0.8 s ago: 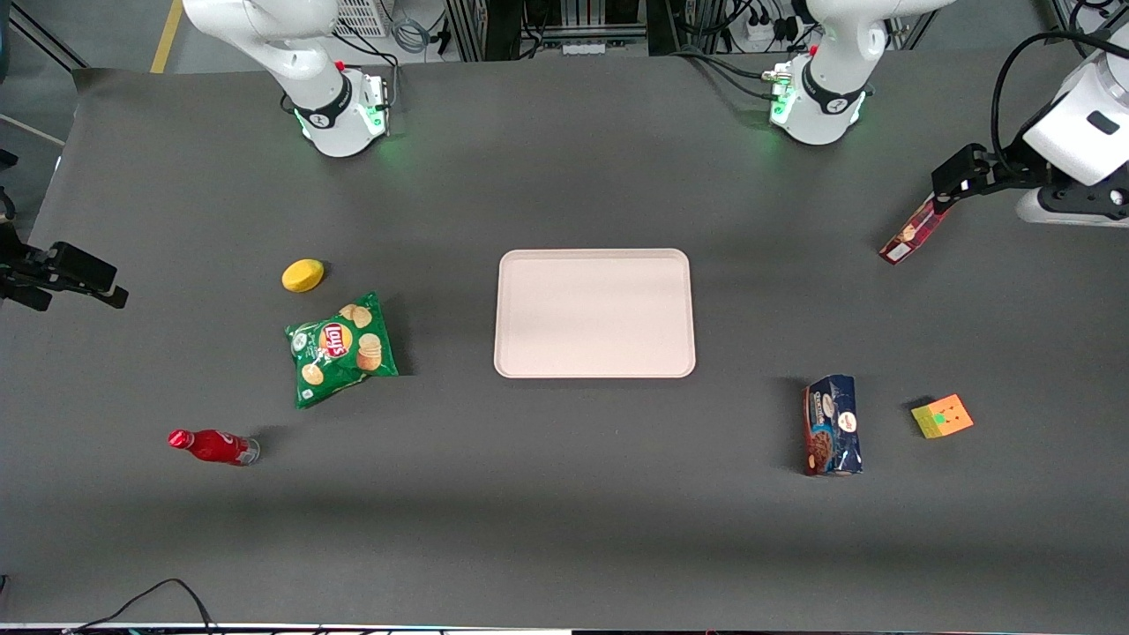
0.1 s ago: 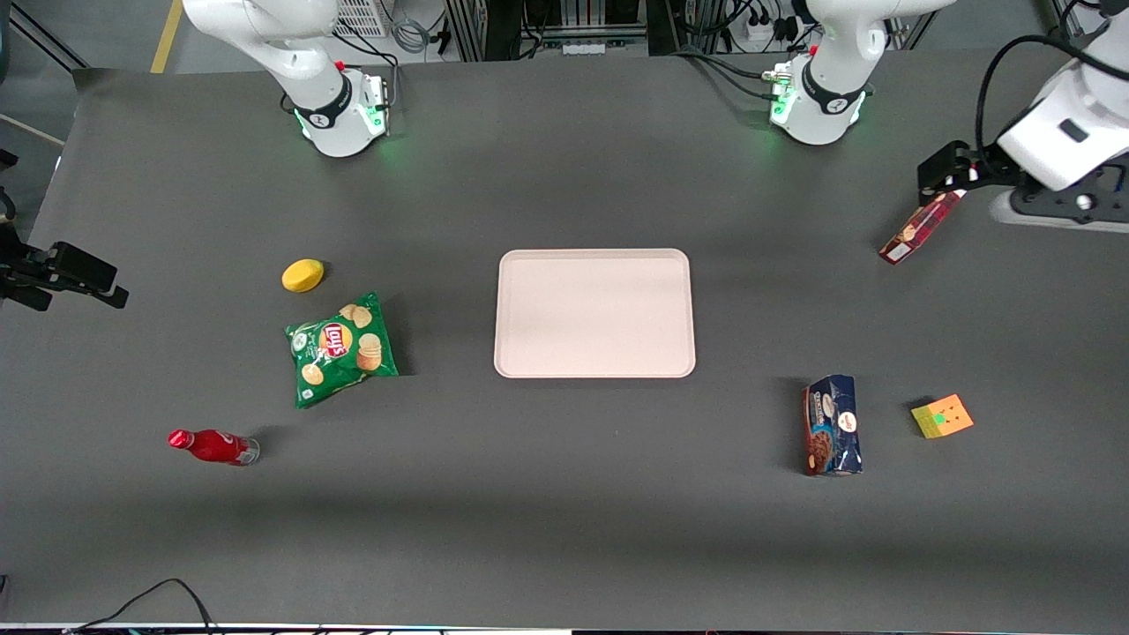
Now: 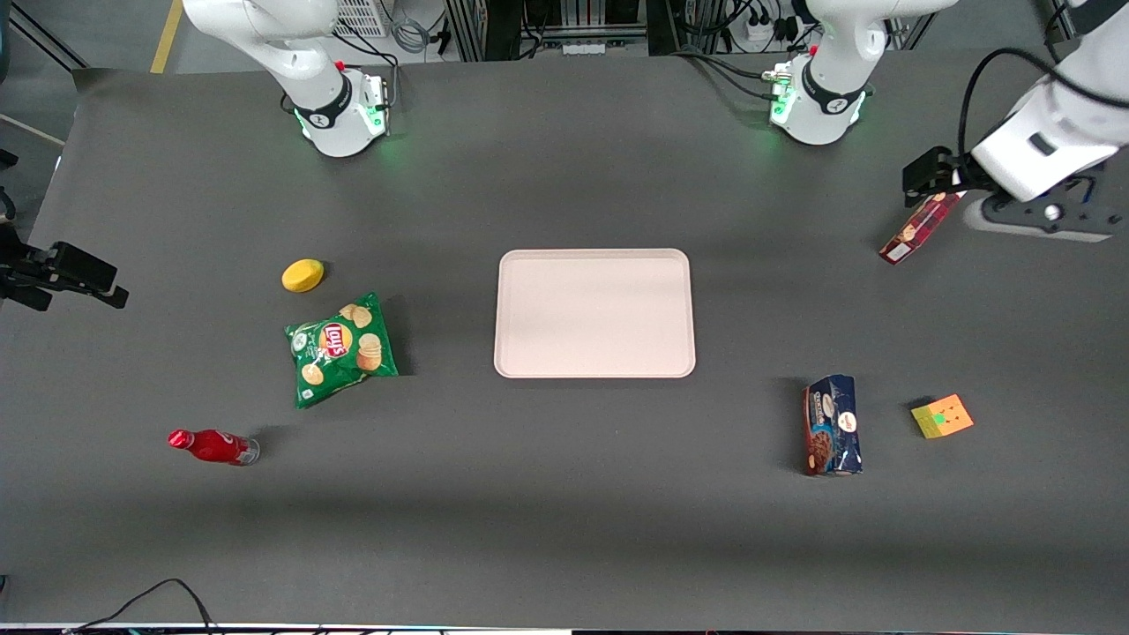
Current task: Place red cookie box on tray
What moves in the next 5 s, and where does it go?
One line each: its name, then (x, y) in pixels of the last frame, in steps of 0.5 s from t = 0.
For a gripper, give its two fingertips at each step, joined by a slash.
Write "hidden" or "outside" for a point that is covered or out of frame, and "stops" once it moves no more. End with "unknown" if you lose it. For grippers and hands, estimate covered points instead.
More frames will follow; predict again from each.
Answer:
red cookie box: (931, 212) (931, 212) (931, 212) (931, 212) (931, 212) (931, 212) (932, 213) (935, 217) (928, 229) (878, 242) (747, 250)
right gripper: (998, 229)/(1060, 240) (1005, 256)/(1052, 275) (998, 245)/(1036, 266) (966, 218)/(1000, 240) (941, 210)/(974, 232) (930, 210)/(963, 232) (926, 211)/(953, 228) (931, 214)/(951, 226) (927, 225)/(947, 237) (876, 236)/(898, 246) (740, 243)/(763, 249)

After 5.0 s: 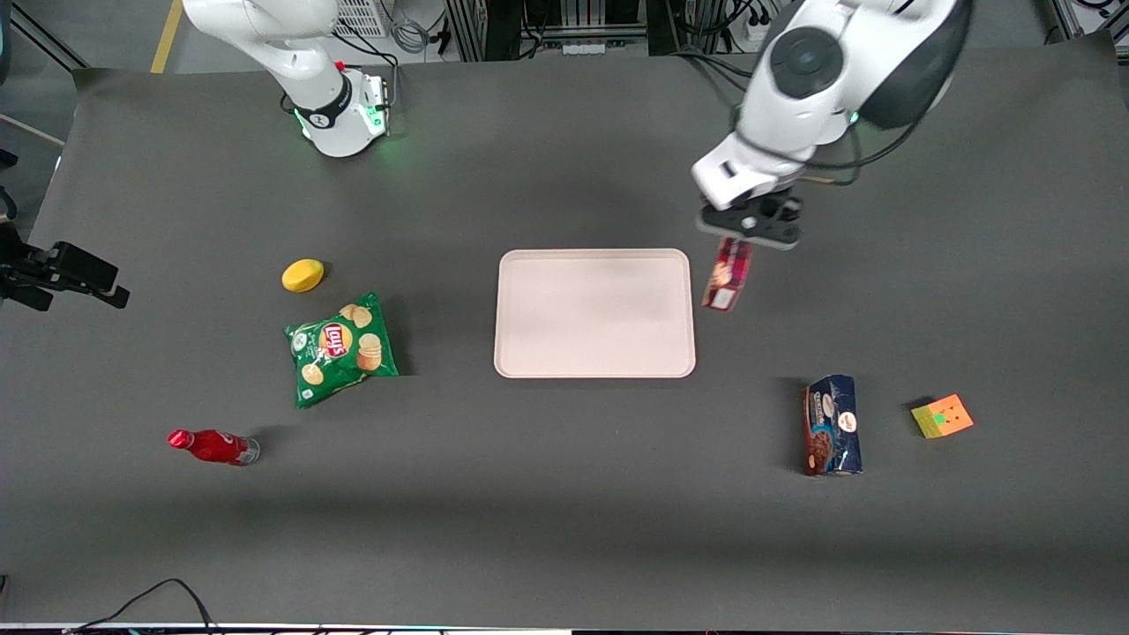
red cookie box: (736, 250) (689, 296) (671, 308) (679, 323) (675, 316) stops
right gripper: (729, 243)/(751, 249) (682, 307)/(705, 310) (661, 324)/(685, 326) (667, 340)/(693, 342) (662, 335)/(688, 337) (658, 330)/(683, 332) (652, 331)/(692, 335) (664, 341)/(711, 345) (810, 342)/(868, 346) (1004, 297)/(1065, 302) (1048, 266)/(1108, 268)

